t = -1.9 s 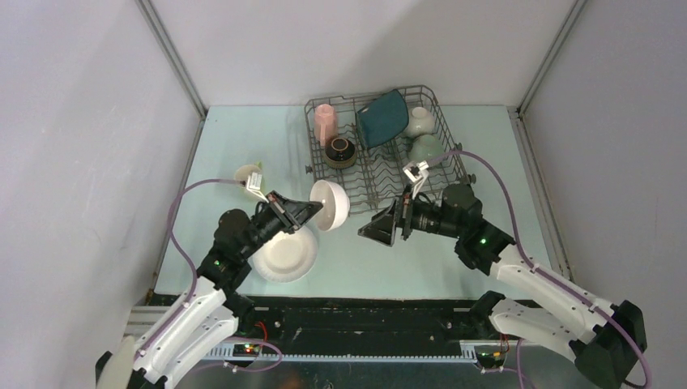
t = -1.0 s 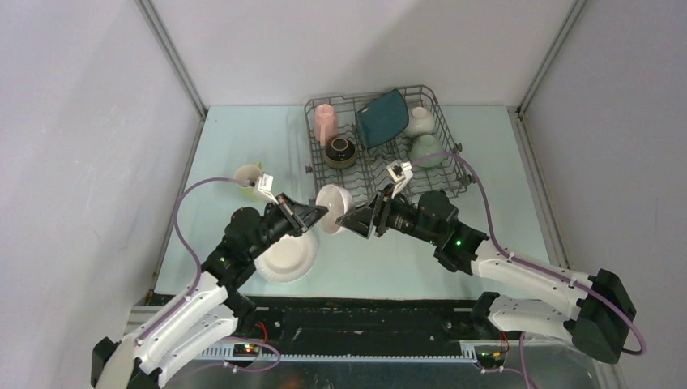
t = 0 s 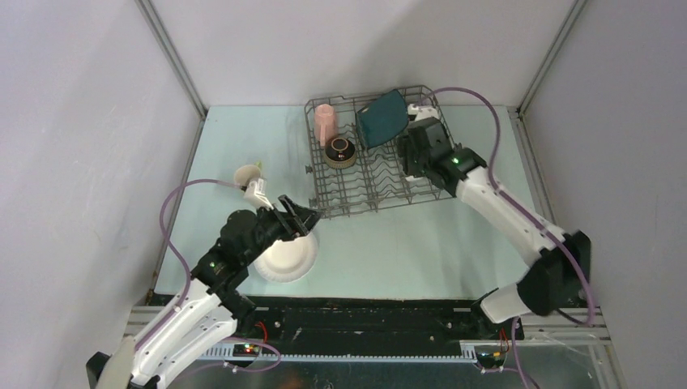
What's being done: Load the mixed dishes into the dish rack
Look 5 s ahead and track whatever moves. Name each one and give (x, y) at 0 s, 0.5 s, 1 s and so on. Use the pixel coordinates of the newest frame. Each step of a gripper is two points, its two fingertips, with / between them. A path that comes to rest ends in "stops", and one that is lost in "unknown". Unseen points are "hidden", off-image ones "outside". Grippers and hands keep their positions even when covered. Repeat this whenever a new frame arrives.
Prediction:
pale pink bowl: (415, 163) (423, 170) (431, 176) hidden hidden hidden hidden hidden hidden (437, 177) hidden
white plate: (284, 251) (284, 251) (284, 251) (284, 251) (284, 251) (288, 248) (289, 242) (273, 236) (285, 219) (311, 212) (344, 196)
robot's left gripper: (305, 215)/(322, 211) (298, 219)/(316, 215) (288, 218)/(309, 214) (264, 224)/(290, 215) (247, 252)/(269, 232) (254, 272)/(273, 250) (277, 251)/(277, 249) (250, 247)/(250, 247) (263, 219)/(263, 219) (289, 211)/(289, 211) (288, 208)/(298, 206)
robot's right gripper: (405, 166)/(425, 163) (420, 167)/(438, 160) (426, 181)/(442, 171) (415, 171)/(444, 160) (389, 175)/(421, 164) (388, 182)/(418, 174) (392, 184)/(422, 175) (381, 193)/(407, 184) (352, 205)/(370, 196) (334, 207)/(348, 202) (346, 202)/(347, 202)

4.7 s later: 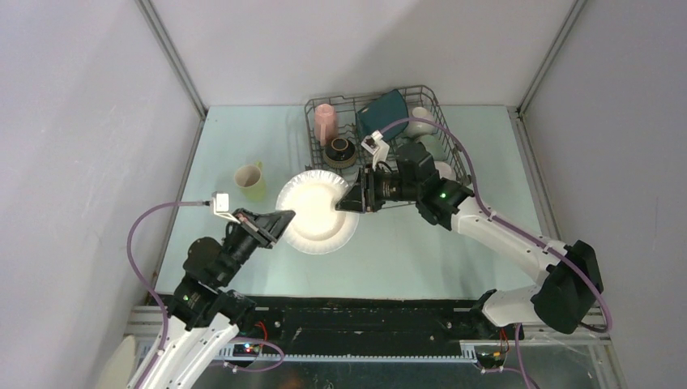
white plate: (318, 212) (369, 181) (399, 159) (393, 150) hidden (380, 164) stops
robot's left gripper: (293, 210)/(293, 210) (283, 209)/(297, 206) (285, 212)/(302, 208) (278, 217)/(297, 209) (292, 218)/(314, 210) (301, 212)/(323, 205) (289, 211)/(311, 204) (247, 218)/(269, 199) (216, 213)/(233, 186) (217, 213)/(231, 185) (221, 202)/(234, 177)
robot's right gripper: (336, 206)/(340, 205) (382, 182)/(383, 182) (427, 165)/(429, 165) (405, 145)/(407, 145) (391, 162)/(393, 162) (375, 180)/(401, 178) (375, 168)/(406, 166) (386, 180)/(419, 174) (388, 200)/(419, 194) (384, 196)/(414, 189) (383, 198)/(413, 191)

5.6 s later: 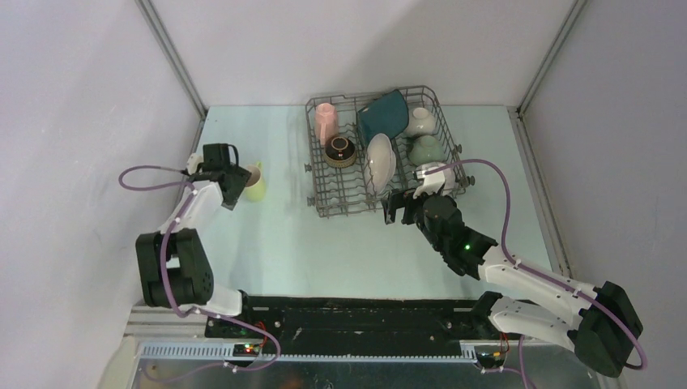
yellow-green mug: (251, 183) (256, 184) (262, 181) (296, 190) (316, 200) (328, 201) (339, 200) (341, 207) (341, 203) (350, 193) (379, 176)
robot's left gripper: (235, 200)/(245, 180) (247, 195)/(247, 195) (252, 190)/(252, 190) (282, 193)/(282, 193) (300, 200)/(300, 200) (312, 192)/(312, 192) (322, 187)/(322, 187) (326, 195)/(326, 195) (326, 191)/(326, 191) (326, 184)/(326, 184) (304, 168)/(325, 192)
robot's right gripper: (383, 198)/(413, 191) (385, 196)/(416, 189) (380, 200)/(409, 190) (379, 205)/(403, 194) (384, 221)/(404, 212) (380, 226)/(395, 218) (369, 231)/(378, 228) (346, 225)/(350, 228) (338, 226)/(341, 228) (340, 223)/(340, 223) (379, 192)/(381, 193)

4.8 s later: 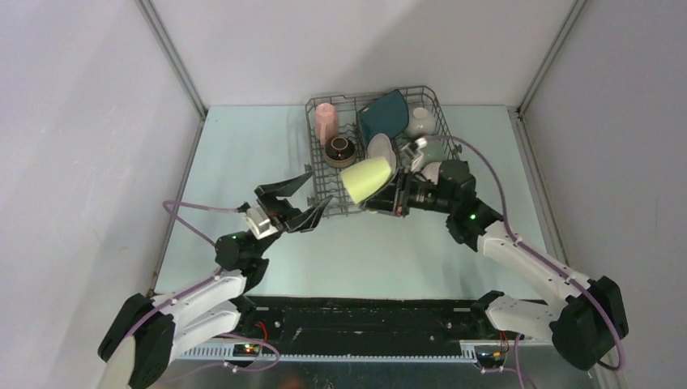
yellow-green mug: (366, 181) (408, 165) (391, 158) (354, 162) (341, 168) stops
robot's left gripper: (313, 172)/(331, 194) (286, 175)/(309, 188) (273, 209)/(298, 203) (264, 210)/(289, 203) (266, 214)/(291, 206) (266, 213)/(291, 205) (267, 211)/(293, 205) (264, 207)/(291, 201) (242, 197)/(274, 190) (218, 206)/(248, 197) (219, 199)/(248, 191)
robot's right gripper: (361, 204)/(362, 205) (401, 187)/(403, 187) (393, 180)/(396, 179) (365, 182)/(367, 181) (347, 180)/(350, 179) (347, 189)/(355, 184) (339, 186)/(362, 172) (360, 166)/(390, 151) (433, 194)/(465, 194) (449, 200)/(480, 202) (449, 189)/(479, 191)

